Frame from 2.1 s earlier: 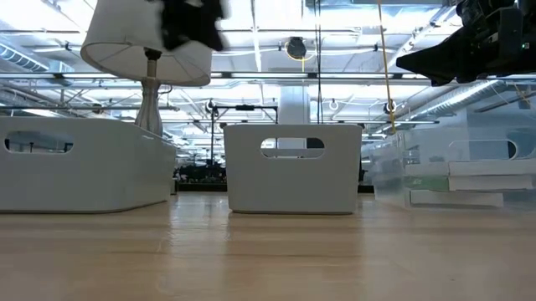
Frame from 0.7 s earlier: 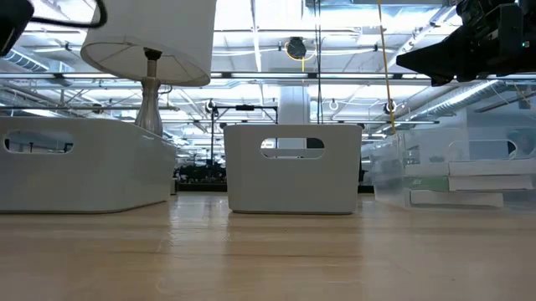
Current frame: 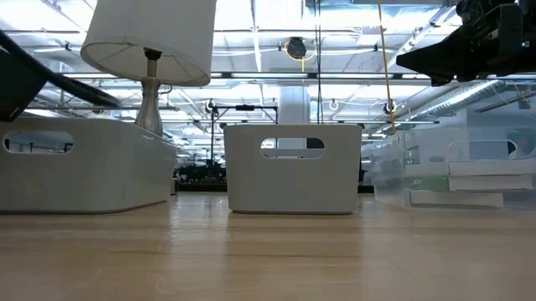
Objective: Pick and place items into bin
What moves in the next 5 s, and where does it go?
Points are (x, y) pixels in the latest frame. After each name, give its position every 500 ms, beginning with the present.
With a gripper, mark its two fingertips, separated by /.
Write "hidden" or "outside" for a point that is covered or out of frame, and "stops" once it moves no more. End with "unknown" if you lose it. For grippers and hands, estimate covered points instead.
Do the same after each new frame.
robot's left gripper: outside outside (103, 88)/(106, 83) (107, 161)/(111, 160) (102, 171)/(106, 170) (97, 173)/(110, 169) (122, 114)/(130, 102) outside outside outside outside

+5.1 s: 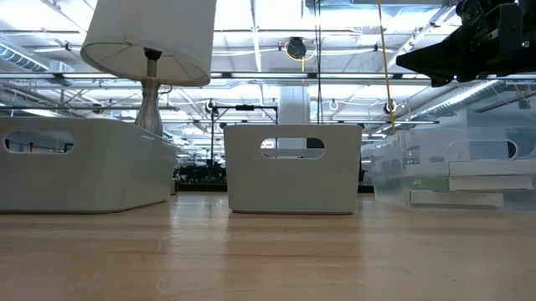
robot's left gripper: outside outside outside outside outside (76, 46)/(72, 24) (118, 117)/(121, 116) (135, 161)/(139, 161) (134, 178)/(138, 178) (133, 181)/(137, 181) (139, 162)/(139, 160)

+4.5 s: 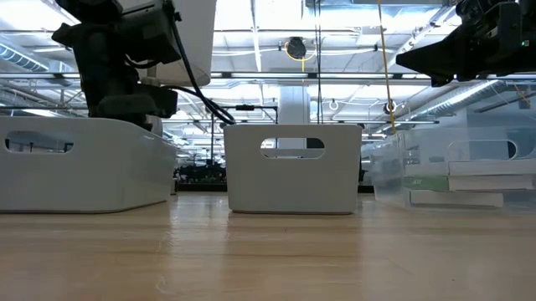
robot's left gripper: (133, 181)/(137, 181) (139, 162)/(139, 160) (165, 78)/(164, 77) (192, 33)/(192, 33) (132, 34)/(132, 34) (124, 64)/(124, 64) (122, 67)/(122, 67) (122, 59)/(122, 59) (127, 70)/(127, 70) (131, 81)/(131, 81) (132, 82)/(131, 81)
robot's right gripper: (399, 60)/(399, 60) (399, 60)/(399, 60) (400, 62)/(400, 62) (401, 67)/(401, 68) (406, 68)/(406, 68) (409, 76)/(409, 76) (412, 73)/(412, 73) (412, 69)/(412, 69) (408, 73)/(408, 73) (404, 80)/(404, 80) (404, 81)/(403, 81)

